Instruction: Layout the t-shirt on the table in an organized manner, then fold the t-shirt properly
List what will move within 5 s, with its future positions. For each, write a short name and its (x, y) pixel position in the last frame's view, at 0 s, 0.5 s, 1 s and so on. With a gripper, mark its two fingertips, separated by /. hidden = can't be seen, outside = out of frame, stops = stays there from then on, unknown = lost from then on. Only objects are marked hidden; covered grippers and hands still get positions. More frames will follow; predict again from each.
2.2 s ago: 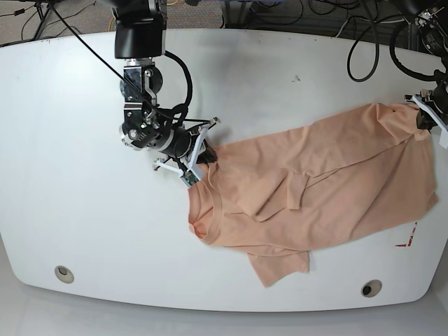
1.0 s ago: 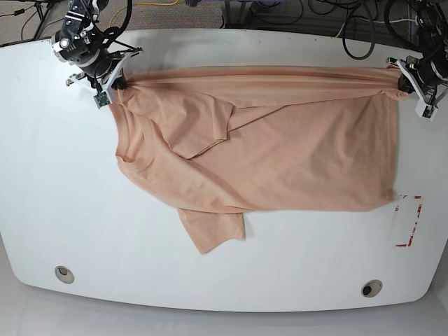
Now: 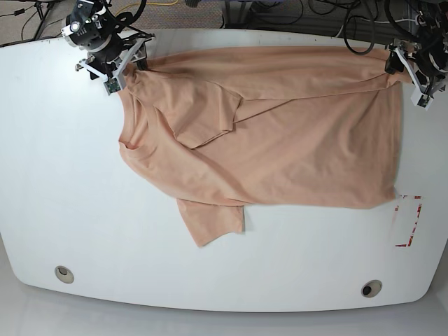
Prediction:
robot's left gripper: (411, 85)/(389, 75) (442, 130)/(416, 123) (439, 184)/(413, 178) (426, 195)/(402, 193) (425, 192)/(401, 190) (424, 187)/(400, 185) (424, 185)/(400, 183) (417, 188)/(393, 186) (412, 184)/(389, 183) stops
robot's right gripper: (141, 71)/(119, 77) (113, 112)/(93, 115) (126, 167)/(108, 167) (137, 192)/(122, 190) (162, 187)/(147, 188) (186, 167)/(169, 172) (176, 168)/(172, 170) (163, 176)/(162, 177) (152, 193)/(150, 194) (188, 202)/(164, 210) (203, 206)/(186, 208)

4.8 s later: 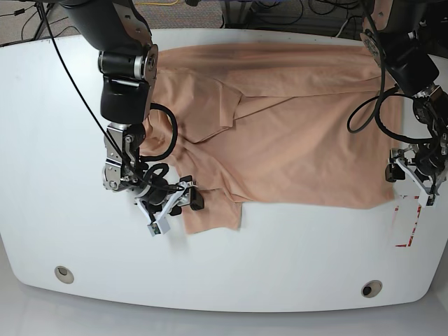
peach t-shirt: (266, 127) (266, 127) (265, 128) (265, 129) (265, 129) (262, 137) (259, 145) (255, 153) stops
robot's left gripper: (413, 184)/(389, 182) (413, 184)/(390, 182) (413, 184)/(390, 182) (413, 184)/(390, 182) (412, 179)/(389, 177) (412, 179)/(389, 177) (411, 172)/(387, 170) (411, 173)/(388, 171) (411, 173)/(388, 171) (411, 173)/(388, 171) (413, 178)/(390, 176)
robot's right gripper: (198, 209)/(179, 213) (200, 205)/(192, 205) (201, 222)/(199, 223) (200, 248)/(197, 249) (211, 216)/(187, 228) (205, 201)/(200, 204) (197, 225)/(195, 226) (202, 232)/(177, 246) (150, 224)/(129, 230) (147, 203)/(127, 206) (159, 203)/(140, 206)

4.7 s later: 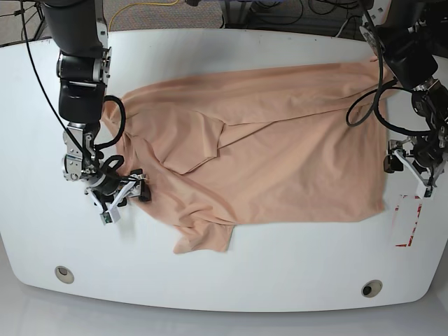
peach t-shirt: (255, 153) (255, 153) (255, 153) (255, 153) (255, 153) (255, 153) (260, 150) (265, 145) (275, 221) (278, 308) (262, 314)
robot's left gripper: (411, 175)/(388, 173) (416, 188)/(392, 187) (404, 201)/(383, 206) (390, 199)/(371, 208) (387, 201)/(367, 208) (364, 207)/(363, 208) (373, 210)/(372, 210) (393, 209)/(392, 209) (409, 270)/(408, 271) outside outside
robot's right gripper: (148, 201)/(128, 204) (154, 203)/(147, 204) (157, 201)/(156, 201) (157, 201)/(156, 201) (156, 199)/(156, 199) (156, 198)/(155, 198) (155, 196)/(155, 197) (155, 193)/(154, 194) (133, 256)/(132, 256) outside outside

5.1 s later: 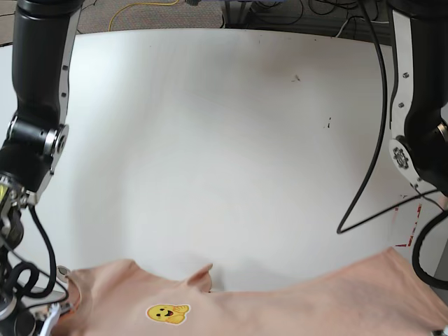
peach t-shirt: (259, 312) (255, 239) (246, 180) (246, 166) (247, 154) (248, 146) (249, 140) (250, 138) (251, 136) stops
robot's left gripper: outside (415, 267)/(413, 267) (404, 181)/(402, 181) (399, 142)/(398, 142) (395, 121)/(394, 120) (393, 99)/(391, 99) (403, 92)/(381, 87) (437, 97)/(412, 93) (427, 121)/(406, 119) (395, 102)/(385, 100) (391, 85)/(382, 82)
robot's right gripper: outside (83, 228)/(82, 228) (106, 154)/(105, 154) (109, 125)/(108, 125) (114, 105)/(113, 105) (119, 87)/(118, 88) (127, 72)/(108, 81) (123, 76)/(106, 84) (127, 109)/(108, 116) (132, 108)/(129, 109) (140, 90)/(134, 92)

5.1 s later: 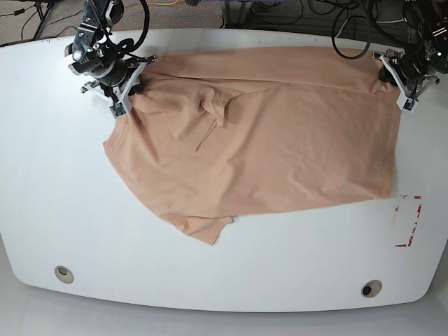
robot's left gripper: (390, 87)/(382, 83) (395, 92)/(386, 89) (403, 110)/(394, 106) (400, 119)/(391, 115) stops
robot's right gripper: (137, 92)/(132, 93) (122, 91)/(117, 92) (141, 117)/(118, 124) (194, 134)/(172, 145) (207, 134)/(187, 145) (205, 134)/(193, 140) (205, 131)/(191, 138) (197, 134)/(196, 135) (192, 143)/(192, 144) (199, 123)/(176, 137) (195, 115)/(181, 124)

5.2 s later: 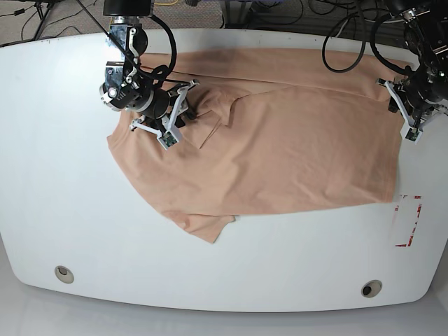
robot's right gripper: (192, 120)/(184, 126) (189, 128)/(187, 129) (185, 136)/(182, 137) (200, 142)/(181, 152) (204, 144)/(186, 153) (214, 139)/(197, 150) (217, 136)/(200, 146) (208, 141)/(207, 142) (206, 148)/(205, 148) (200, 162)/(199, 163) (208, 161)/(193, 171)

